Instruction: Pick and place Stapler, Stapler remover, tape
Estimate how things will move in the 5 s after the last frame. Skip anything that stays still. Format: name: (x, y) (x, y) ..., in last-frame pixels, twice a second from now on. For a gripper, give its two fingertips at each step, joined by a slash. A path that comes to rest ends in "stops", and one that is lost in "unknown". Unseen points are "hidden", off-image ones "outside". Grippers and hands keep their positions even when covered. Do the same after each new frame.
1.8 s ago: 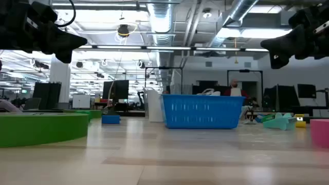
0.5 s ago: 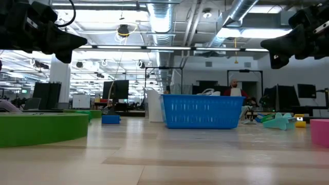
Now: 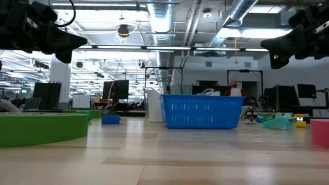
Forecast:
robot's right gripper: (261, 45)/(261, 45) (261, 45)/(261, 45) (261, 45)/(261, 45) (261, 40)/(261, 40) (261, 34)/(261, 34) (264, 13)/(264, 13) outside outside outside outside outside

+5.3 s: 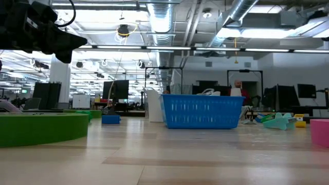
robot's right gripper: outside outside outside outside outside outside (274, 22)/(274, 22) (277, 46)/(275, 48) (272, 65)/(268, 67) (264, 75)/(258, 76) (264, 77)/(254, 76)

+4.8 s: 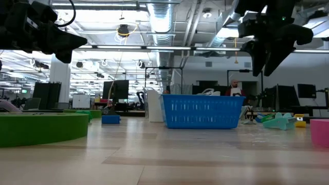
small grey stapler: (247, 115) (247, 115) (247, 115) (247, 115) (247, 115) (247, 115) (246, 114) (245, 113) (240, 101) (234, 87) (220, 64)
robot's right gripper: (265, 76)/(255, 76) (260, 79)/(249, 78) (260, 96)/(249, 92) (261, 106)/(250, 101) (256, 113)/(247, 109) (253, 112)/(248, 109) (252, 111)/(248, 108) (251, 110)/(250, 110) (250, 108)/(250, 108) (249, 91)/(249, 91) (227, 65)/(227, 65)

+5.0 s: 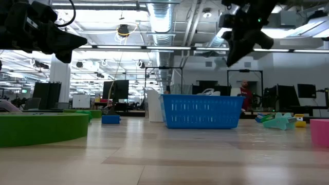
small grey stapler: (220, 64) (200, 51) (183, 44) (179, 62) (180, 81) (180, 80) (179, 77) (178, 80) (178, 89) stops
robot's right gripper: (227, 65)/(227, 65) (209, 55)/(209, 55) (190, 47)/(190, 47) (181, 59)/(181, 59) (195, 89)/(195, 89) (192, 79)/(192, 79) (191, 80)/(191, 80) (189, 79)/(189, 79) (187, 90)/(187, 90) stops

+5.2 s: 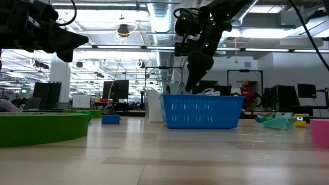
robot's right gripper: (187, 90)/(187, 90) (185, 89)/(185, 89) (184, 89)/(184, 89) (184, 89)/(184, 89) (184, 89)/(184, 89) (184, 89)/(184, 89) (192, 69)/(192, 70) (228, 70)/(225, 72) (256, 77)/(253, 82) (268, 74)/(262, 79) (296, 90)/(290, 94)

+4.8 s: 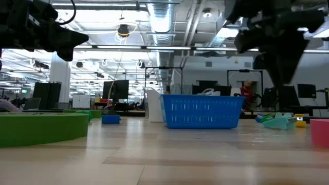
mint green stapler: (280, 122) (280, 122) (280, 122) (280, 122) (282, 122) (283, 122) (271, 108) (246, 77) (217, 64) (201, 60) (195, 84)
robot's right gripper: (286, 84)/(279, 89) (296, 100)/(294, 104) (284, 116)/(283, 118) (289, 118)/(288, 120) (289, 119)/(289, 119) (288, 119)/(288, 119) (275, 105)/(275, 105) (254, 76)/(254, 76) (220, 63)/(220, 63) (203, 60)/(203, 60) (199, 83)/(199, 83)

